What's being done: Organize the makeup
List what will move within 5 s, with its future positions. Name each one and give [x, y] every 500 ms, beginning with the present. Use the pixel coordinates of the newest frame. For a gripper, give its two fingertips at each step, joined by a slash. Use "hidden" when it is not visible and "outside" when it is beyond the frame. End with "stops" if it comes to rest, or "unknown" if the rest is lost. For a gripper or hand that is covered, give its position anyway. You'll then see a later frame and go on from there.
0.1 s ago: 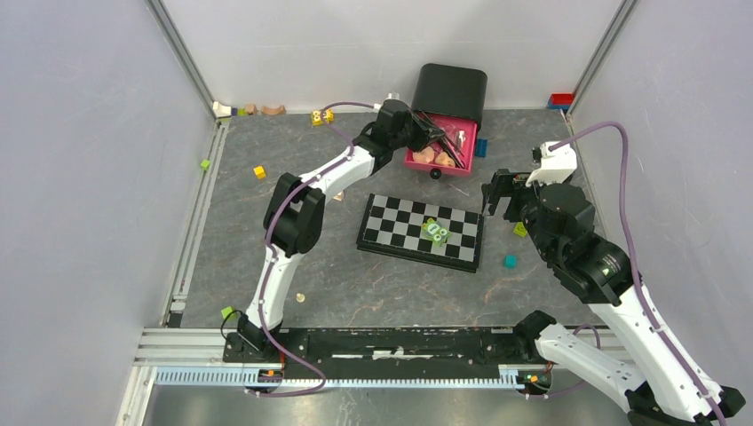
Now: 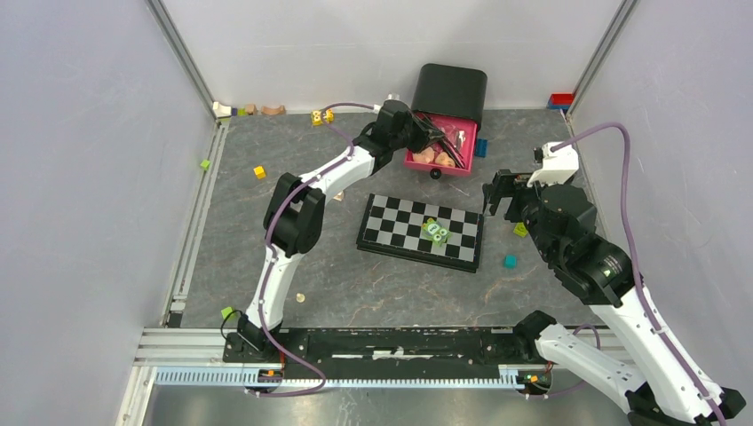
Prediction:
robot's left gripper: [443, 135]/[443, 135] [444, 139]/[444, 139] [443, 140]/[445, 137] [442, 137]/[445, 134] [436, 122]/[440, 118] [341, 172]/[352, 166] [297, 214]/[315, 205] [291, 220]/[313, 211] [302, 216]/[325, 207] [303, 215]/[333, 204] [296, 188]/[329, 179]
robot's right gripper: [486, 183]/[526, 182] [489, 183]/[530, 183] [490, 185]/[531, 184] [489, 185]/[530, 184] [486, 187]/[527, 186] [465, 200]/[502, 194] [458, 215]/[493, 207] [457, 217]/[493, 211] [452, 204]/[487, 204] [455, 191]/[490, 194] [440, 181]/[474, 185]

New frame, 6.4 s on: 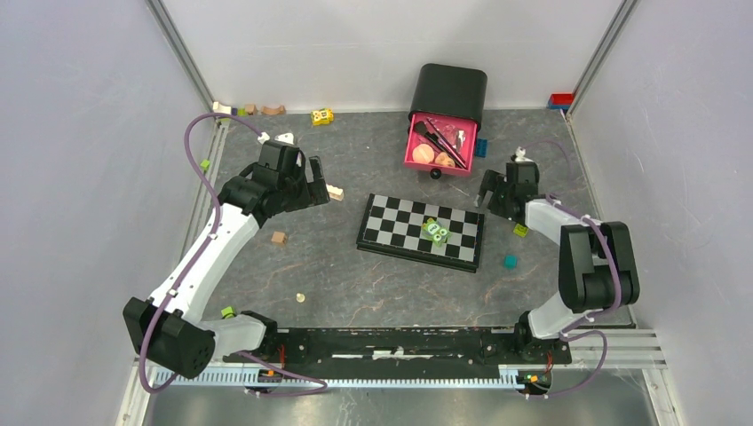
pink makeup drawer: [441, 144] [441, 144] [441, 144] [441, 144] [441, 144] [441, 144] [441, 144] [442, 142] [442, 140] [442, 134] [443, 127]
black and white chessboard: [420, 232] [416, 241] [411, 250] [407, 259] stops
green owl toy: [435, 232] [429, 243] [422, 254] [416, 265] [412, 271] stops
robot's left gripper: [293, 203]/[327, 195] [293, 203]/[327, 195] [294, 205]/[327, 198] [291, 206]/[324, 199] [269, 207]/[304, 200] [262, 223]/[298, 218] stops
robot's right gripper: [476, 203]/[504, 212] [468, 219]/[498, 222] [449, 249]/[479, 248] [450, 228]/[482, 228] [436, 190]/[466, 195] [423, 168]/[451, 173] [425, 171]/[447, 175] [432, 172]/[442, 173] [432, 168]/[442, 169] [433, 159]/[443, 160] [437, 147]/[447, 148]

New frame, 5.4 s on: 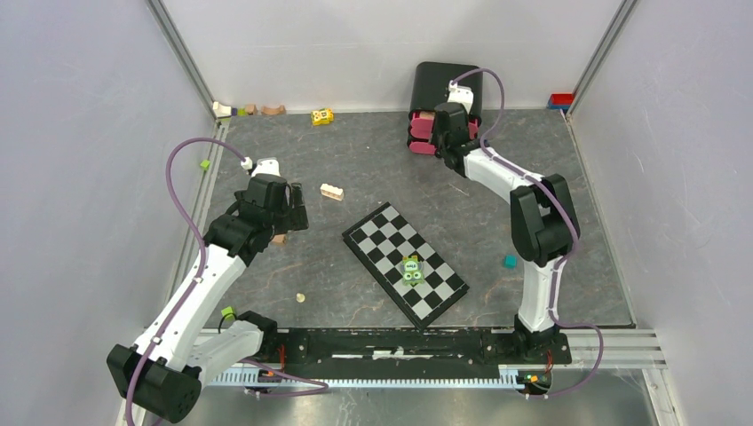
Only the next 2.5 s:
robot's right gripper: [438, 131]/[448, 132] [435, 117]/[451, 118] [430, 113]/[454, 115] [437, 113]/[465, 115] [459, 128]/[489, 133] [466, 184]/[497, 191]

